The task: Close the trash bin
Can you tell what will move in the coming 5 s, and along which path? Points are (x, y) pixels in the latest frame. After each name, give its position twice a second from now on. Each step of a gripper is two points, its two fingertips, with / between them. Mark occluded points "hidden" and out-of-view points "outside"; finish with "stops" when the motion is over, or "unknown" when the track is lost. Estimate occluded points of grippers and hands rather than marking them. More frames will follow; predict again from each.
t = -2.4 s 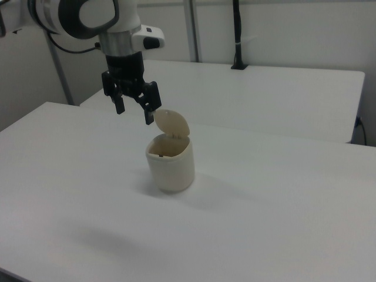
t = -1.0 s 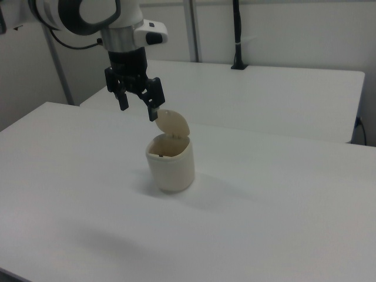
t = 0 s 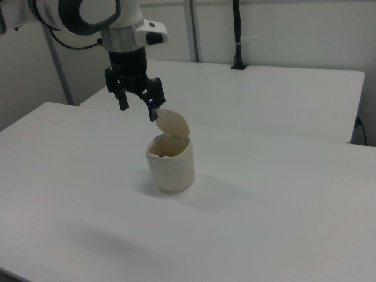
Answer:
cream trash bin lid: (172, 123) (172, 123) (172, 123) (172, 123) (172, 123) (172, 123) (172, 123) (172, 123) (170, 128) (168, 136) (168, 142)
gripper: (154, 119)/(127, 110) (155, 120)/(128, 110) (156, 119)/(134, 112) (148, 116)/(145, 115) (172, 96)/(172, 96) (198, 89)/(198, 89) (192, 92)/(192, 92) (189, 102)/(189, 102) (180, 124)/(180, 124) (178, 136)/(178, 136) (175, 140)/(175, 140)

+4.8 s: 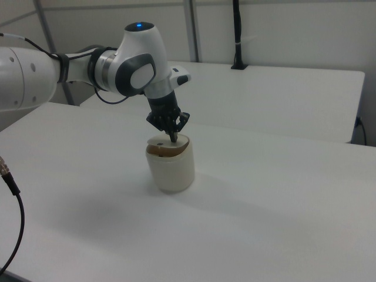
gripper: (176, 140)/(176, 140) (170, 146)/(170, 146) (166, 149)/(166, 149) (165, 153)/(165, 153) (165, 154)/(165, 154) (165, 155)/(165, 155) (165, 155)/(165, 155) (164, 140)/(164, 140) (158, 133)/(158, 133) (134, 127)/(134, 127) (125, 120)/(113, 119)

